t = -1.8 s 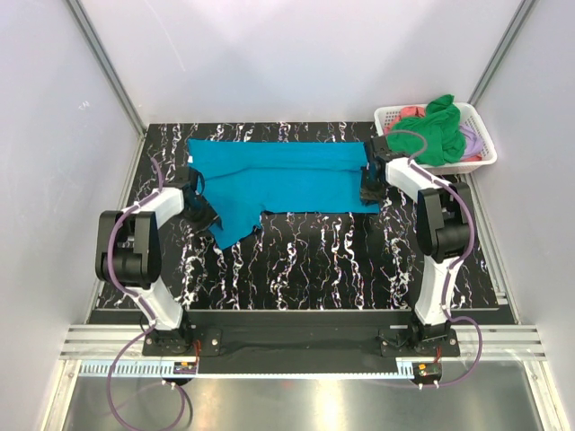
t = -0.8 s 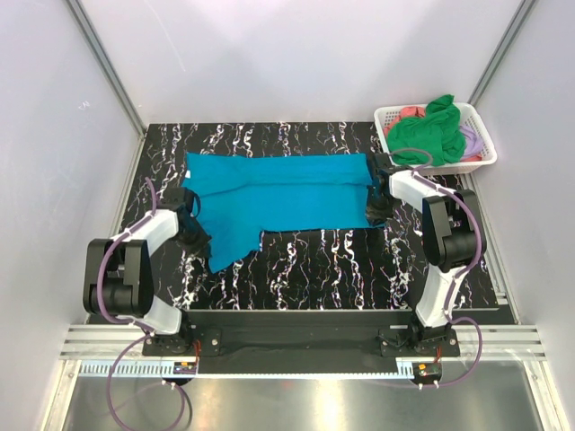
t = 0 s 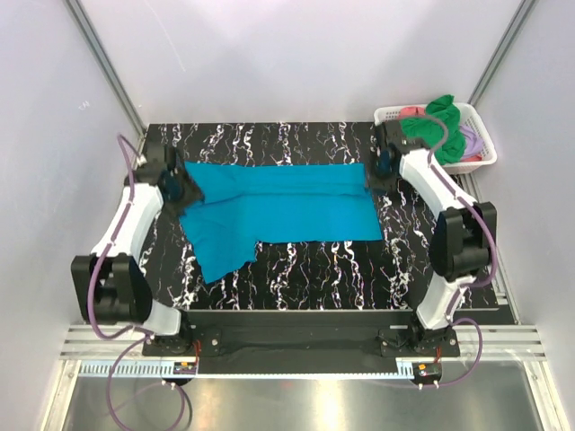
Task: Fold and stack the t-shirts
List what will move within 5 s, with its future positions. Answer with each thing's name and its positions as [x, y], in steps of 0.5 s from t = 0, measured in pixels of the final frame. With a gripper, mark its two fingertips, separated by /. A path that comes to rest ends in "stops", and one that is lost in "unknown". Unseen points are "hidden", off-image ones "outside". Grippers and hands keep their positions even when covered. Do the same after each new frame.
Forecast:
robot's left gripper: [185, 214]/[201, 203] [183, 185]/[198, 177] [191, 184]/[206, 178] [197, 192]/[210, 188] [201, 198]/[213, 194] [197, 213]/[209, 209] [183, 209]/[197, 204] [189, 217]/[199, 213] [193, 215]/[193, 215] [184, 223]/[184, 223] [185, 223]/[185, 223]
robot's right gripper: [367, 192]/[375, 194] [347, 173]/[354, 174] [352, 186]/[356, 186] [353, 184]/[357, 185] [353, 185]/[357, 186] [354, 185]/[358, 185] [356, 191]/[360, 191] [357, 191]/[361, 191] [358, 191]/[361, 191] [358, 190]/[362, 191] [362, 204]/[365, 205]

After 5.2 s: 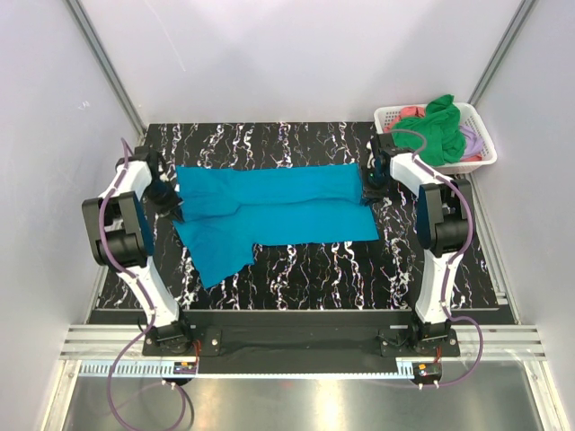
robot's left gripper: [182, 221]/[182, 221] [181, 226]/[181, 226] [177, 225]/[177, 225] [176, 224]/[176, 224] [176, 225]/[176, 225] [175, 227]/[175, 227] [171, 230]/[176, 228] [167, 234]/[184, 223] [201, 283]/[217, 268] [198, 295]/[212, 278] [201, 294]/[210, 282]
robot's right gripper: [362, 204]/[365, 204] [354, 191]/[358, 192] [355, 196]/[359, 196] [352, 184]/[356, 185] [356, 184]/[356, 184] [356, 177]/[356, 177] [353, 178]/[356, 178] [354, 192]/[372, 198] [357, 233]/[370, 242] stops

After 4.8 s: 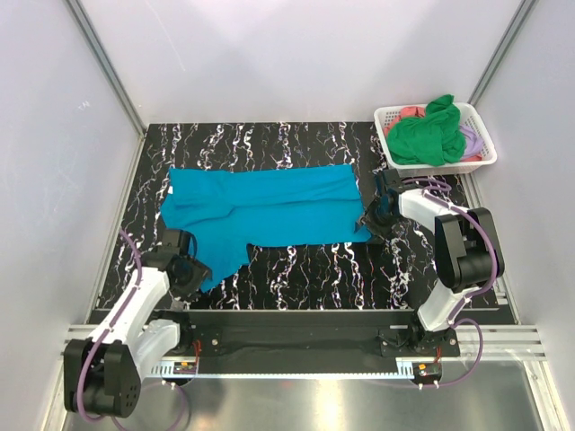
teal t-shirt: [261, 215] [260, 215] [260, 215] [259, 213] [259, 210] [260, 202] stops
robot's left gripper: [198, 294]/[209, 279] [204, 287]/[205, 287] [201, 285]/[201, 285] [197, 277]/[197, 277] [188, 256]/[188, 256] [176, 222]/[176, 222] [179, 198]/[179, 198] [179, 200]/[179, 200] [164, 200]/[180, 191] [189, 220]/[204, 211] [197, 217]/[210, 207]
robot's right gripper: [357, 232]/[368, 241] [359, 233]/[369, 243] [365, 236]/[374, 245] [370, 237]/[370, 237] [371, 217]/[371, 217] [365, 205]/[365, 205] [362, 200]/[362, 200] [362, 197]/[362, 197] [358, 194]/[364, 197] [304, 185]/[311, 186] [311, 183]/[317, 184]

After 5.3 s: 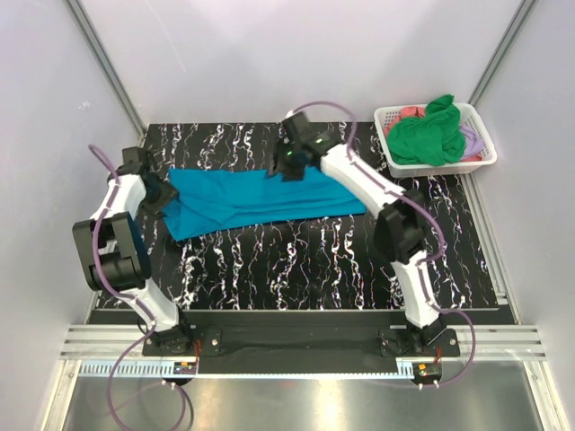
robot's left gripper: [167, 214]/[177, 201] [176, 208]/[185, 196] [180, 205]/[187, 196] [181, 204]/[188, 195] [183, 201]/[186, 197] [182, 193]/[182, 193] [179, 189]/[179, 189] [172, 193]/[181, 184] [179, 195]/[188, 186] [177, 221]/[189, 211] [192, 237]/[200, 228]
robot's right gripper: [267, 177]/[282, 180] [226, 223]/[242, 228] [221, 219]/[235, 225] [215, 211]/[227, 217] [220, 218]/[228, 222] [223, 217]/[223, 217] [227, 200]/[227, 200] [227, 177]/[232, 184] [249, 185]/[257, 190] [341, 206]/[350, 210] [356, 202]/[361, 205]

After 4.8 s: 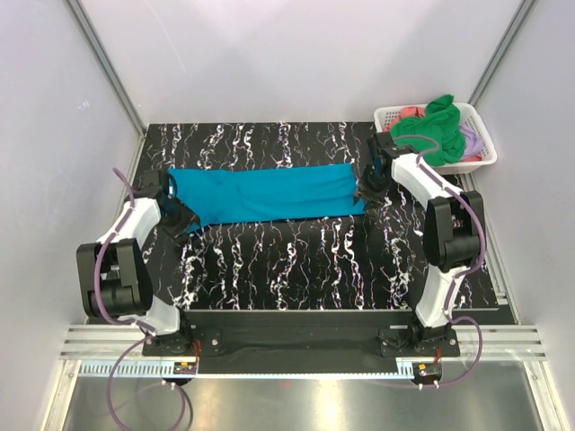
robot's left gripper: [190, 236]/[199, 226] [188, 241]/[197, 232] [174, 231]/[187, 218] [181, 246]/[192, 233] [183, 230]/[183, 230] [175, 222]/[175, 222] [167, 221]/[180, 214] [176, 196]/[190, 188] [186, 193]/[197, 188] [192, 196]/[196, 194] [194, 187]/[194, 187]
robot's right gripper: [355, 205]/[363, 209] [355, 198]/[362, 201] [355, 201]/[365, 204] [355, 212]/[369, 217] [362, 212]/[362, 212] [368, 222]/[368, 222] [363, 222]/[370, 224] [363, 218]/[372, 221] [363, 215]/[371, 218] [362, 211]/[371, 214] [362, 209]/[370, 212]

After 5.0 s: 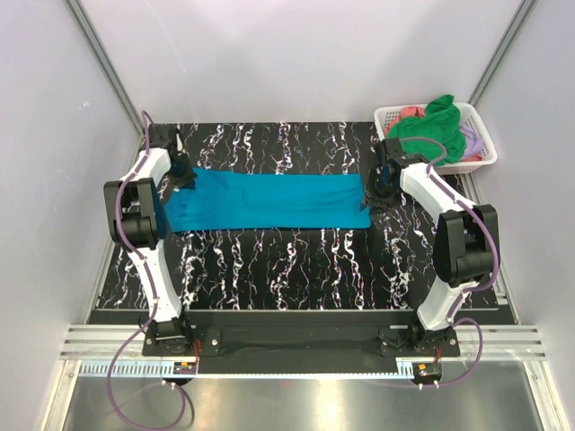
teal t-shirt: [266, 201] [266, 200] [266, 199] [266, 198] [266, 198] [262, 199] [254, 199] [249, 198] stops
robot's left gripper: [194, 187]/[194, 187] [194, 182]/[194, 182] [197, 167]/[197, 167] [182, 173]/[195, 167] [173, 216]/[186, 208] [179, 238]/[193, 226] [164, 213]/[164, 213] [161, 200]/[161, 200] [162, 198]/[162, 198] stops
robot's right gripper: [362, 210]/[370, 213] [360, 209]/[368, 212] [359, 204]/[366, 207] [357, 197]/[366, 200] [353, 199]/[361, 201] [354, 199]/[362, 201] [348, 182]/[360, 185] [332, 186]/[342, 189] [331, 194]/[339, 196] [332, 192]/[342, 194] [335, 188]/[341, 189]

